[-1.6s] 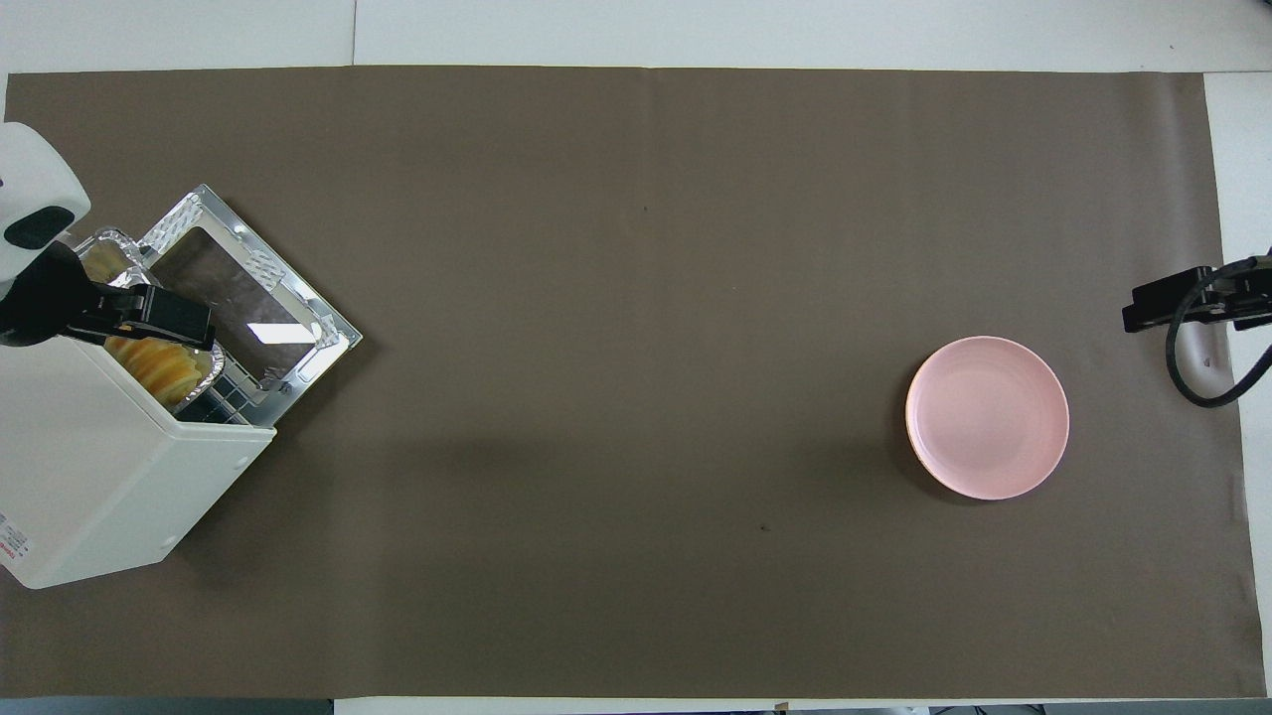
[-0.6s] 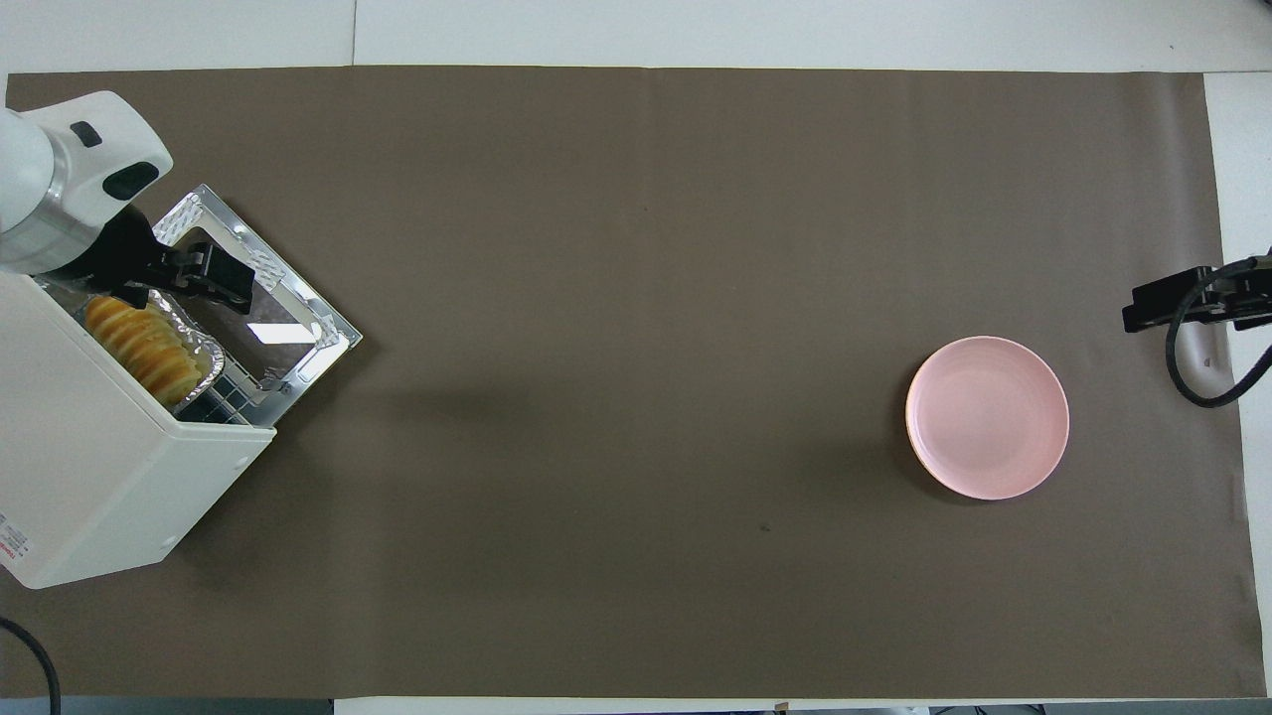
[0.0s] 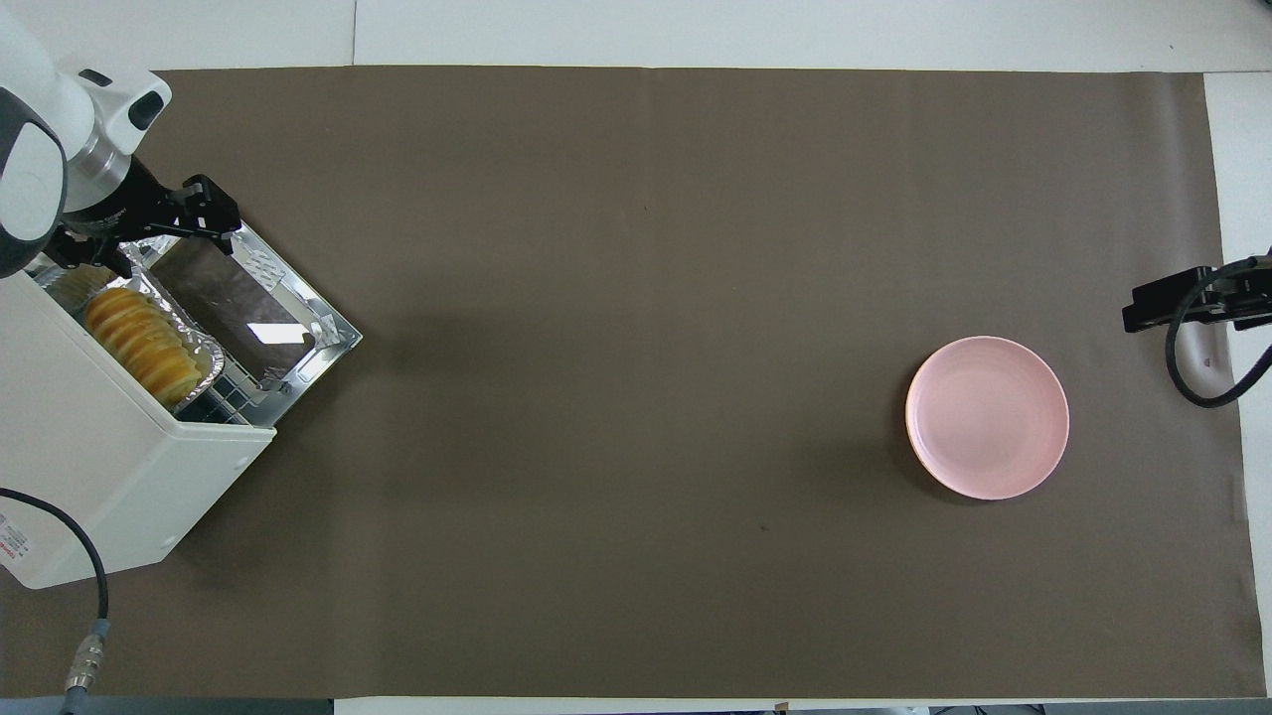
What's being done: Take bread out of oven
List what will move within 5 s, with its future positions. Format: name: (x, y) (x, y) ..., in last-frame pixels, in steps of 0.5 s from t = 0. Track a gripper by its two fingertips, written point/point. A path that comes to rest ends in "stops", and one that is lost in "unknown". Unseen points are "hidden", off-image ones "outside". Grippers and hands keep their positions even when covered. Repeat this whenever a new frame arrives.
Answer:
aluminium foil tray: (133, 326) (133, 326) (133, 326) (133, 326) (133, 326) (133, 326) (146, 323) (173, 324) (249, 312) (363, 306) (482, 329)
golden ridged bread roll: (143, 344) (143, 344) (143, 344) (143, 344) (143, 344) (143, 344) (156, 339) (182, 330) (260, 310) (377, 301) (494, 325)
robot's left gripper: (218, 243)/(122, 265) (219, 237)/(134, 273) (228, 254)/(152, 293) (223, 260)/(146, 299) (223, 268)/(148, 307) (224, 275)/(153, 312) (204, 290)/(178, 303) (201, 289)/(199, 290) (277, 251)/(276, 252) (403, 243)/(402, 243) (547, 281)/(546, 282)
robot's right gripper: (1237, 317)/(1134, 319) (1237, 317)/(1134, 319) (1237, 317)/(1134, 319) (1237, 317)/(1134, 319) (1237, 317)/(1134, 319) (1237, 317)/(1134, 319) (1239, 317)/(1135, 319) (1254, 319)/(1151, 319) (1254, 325)/(1150, 324) (1248, 332)/(1145, 331) (1242, 346)/(1141, 345)

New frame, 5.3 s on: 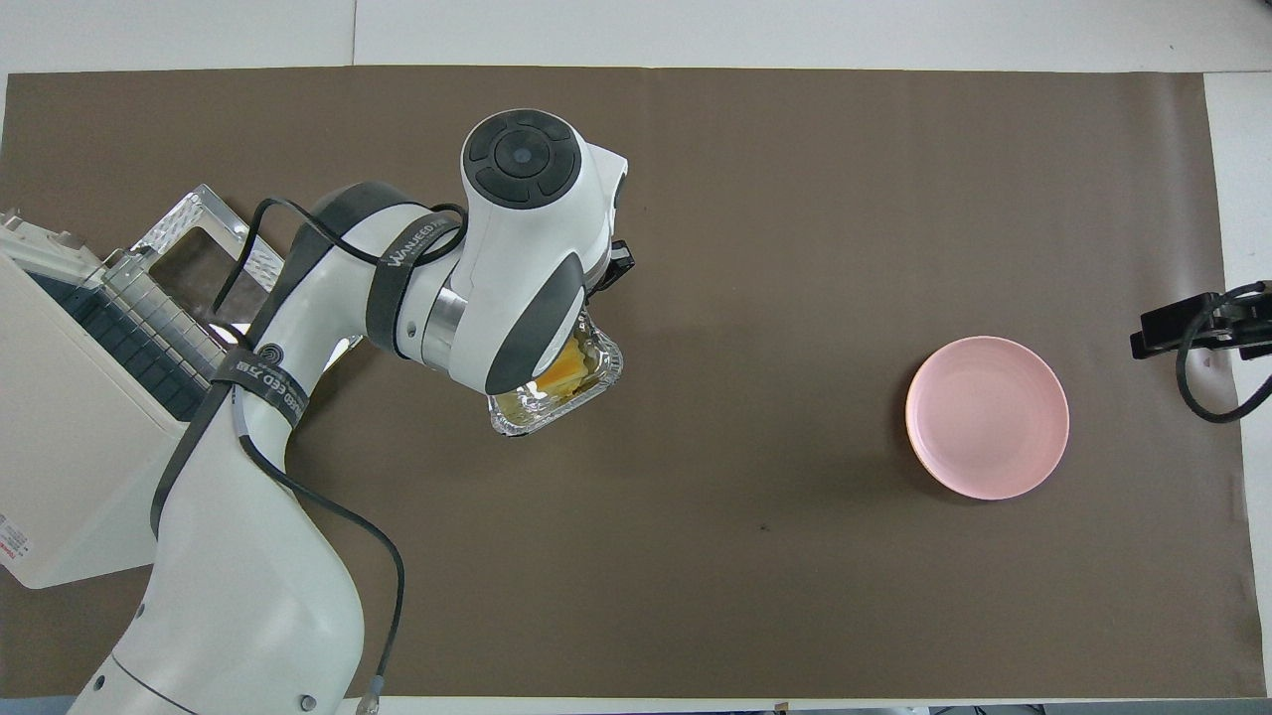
aluminium foil tray: (537, 348) (593, 332) (626, 326) (700, 400) (715, 411) stops
golden ridged bread roll: (547, 344) (599, 336) (630, 333) (702, 404) (717, 415) stops
robot's left gripper: (576, 293)/(575, 294) (640, 304)/(639, 304) (705, 354)/(704, 354) (748, 397)/(747, 397) (763, 404)/(761, 404) (785, 392)/(736, 393) (745, 318)/(671, 336) (586, 222)/(500, 243) (370, 187)/(276, 198) (260, 238)/(164, 256) (179, 305)/(74, 302)
robot's right gripper: (1242, 346)/(1141, 345) (1242, 346)/(1141, 346) (1239, 348)/(1138, 347) (1246, 355)/(1146, 352) (1241, 357)/(1142, 355) (1239, 355)/(1140, 356) (1244, 338)/(1145, 344) (1192, 302)/(1091, 316) (994, 298)/(910, 323) (866, 328)/(791, 348) (825, 345)/(756, 361)

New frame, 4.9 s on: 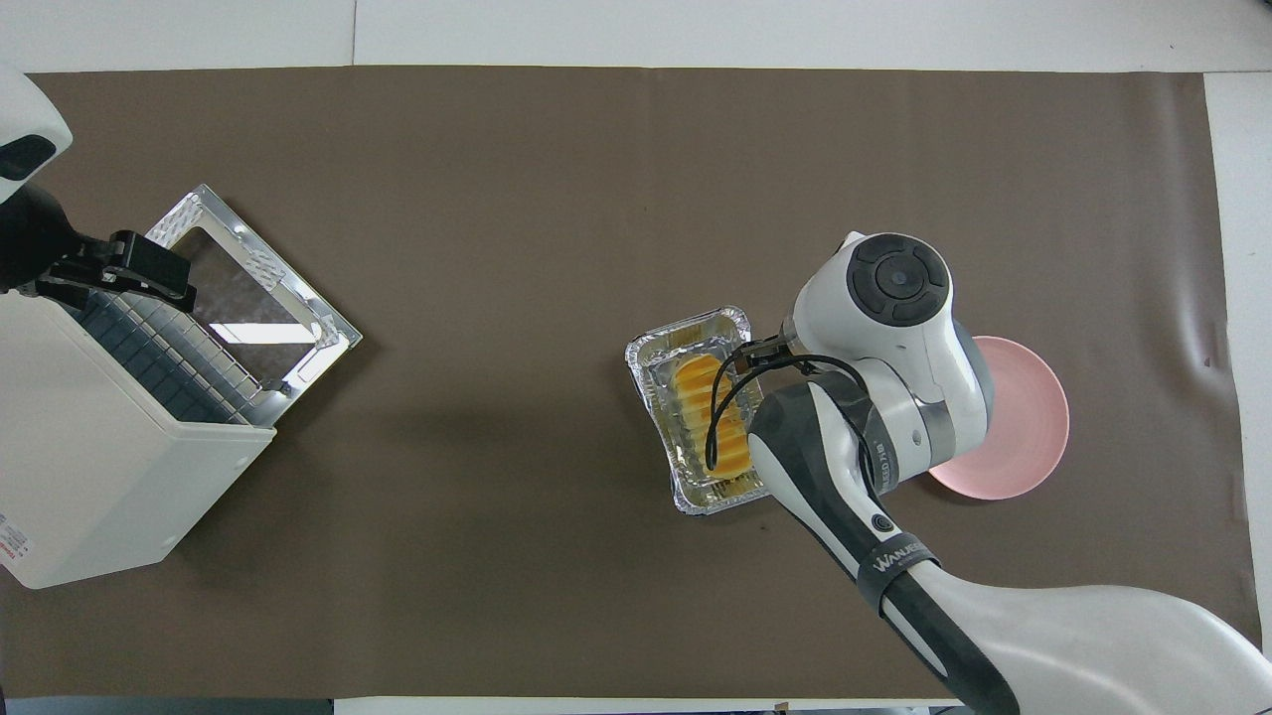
aluminium foil tray: (712, 411) (712, 411) (711, 410) (719, 391) (789, 328) (926, 288) (1031, 255) (999, 253) (985, 252) stops
golden ridged bread roll: (712, 415) (712, 415) (712, 414) (723, 397) (790, 336) (919, 296) (1019, 263) (986, 262) (973, 265) stops
robot's left gripper: (181, 293)/(77, 292) (185, 339)/(78, 328) (186, 345)/(78, 333) (203, 345)/(100, 331) stops
robot's right gripper: (827, 343)/(757, 359) (805, 354)/(738, 369) (783, 369)/(743, 377) (758, 370)/(757, 371) (857, 281)/(856, 281) (1002, 222)/(1001, 222) (1073, 242)/(1071, 242) (1037, 237)/(1036, 237) (1025, 241)/(1024, 241) (1042, 238)/(1007, 239) (1024, 224)/(959, 226)

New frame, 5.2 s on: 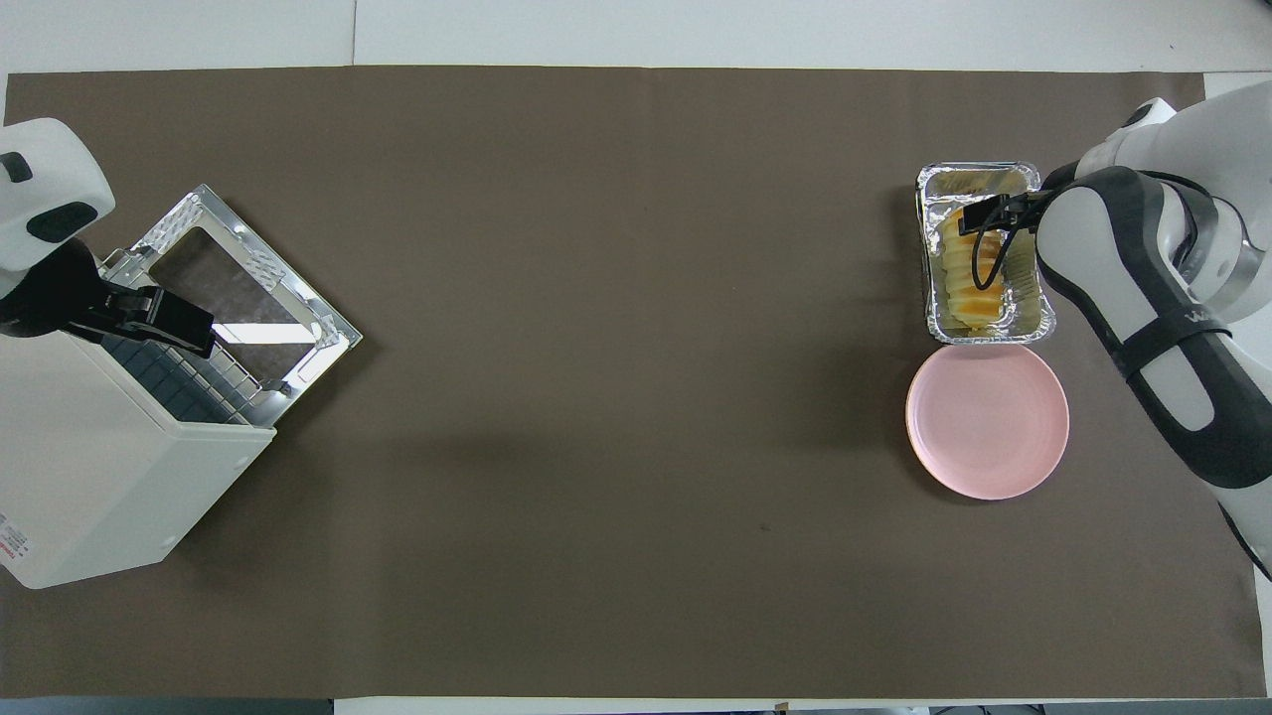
golden ridged bread roll: (970, 266) (970, 266) (969, 267) (1008, 286) (1035, 330) (1021, 420) (1003, 447) (992, 429) (975, 421) stops
robot's right gripper: (1016, 225)/(950, 227) (1006, 244)/(943, 245) (981, 250)/(960, 252) (997, 242)/(991, 243) (1042, 342)/(1035, 342) (1018, 430)/(1012, 430) (1002, 426)/(996, 426) (992, 408)/(987, 408) (986, 405)/(970, 405) (1025, 392)/(960, 393) (1123, 329)/(1040, 331)

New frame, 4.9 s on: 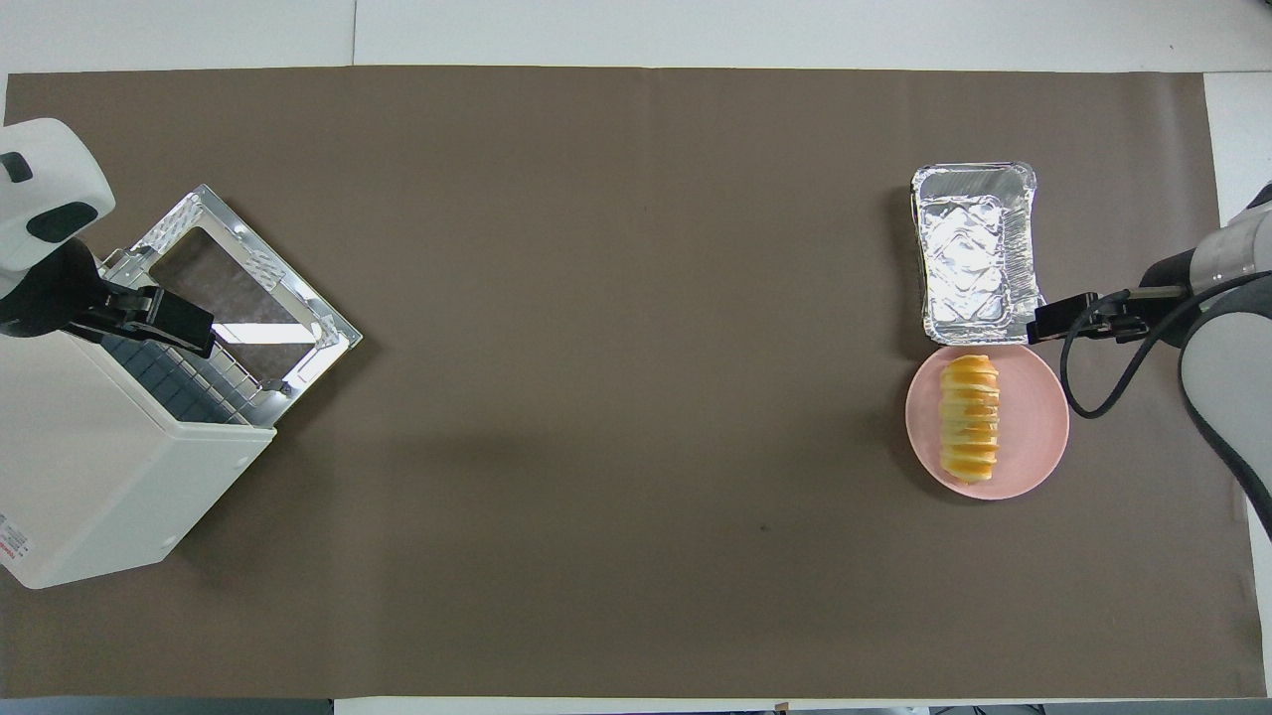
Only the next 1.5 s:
robot's right gripper: (1109, 334)/(1028, 335) (1261, 315)/(1154, 321) (1270, 331)/(1163, 338) outside/(1172, 340)

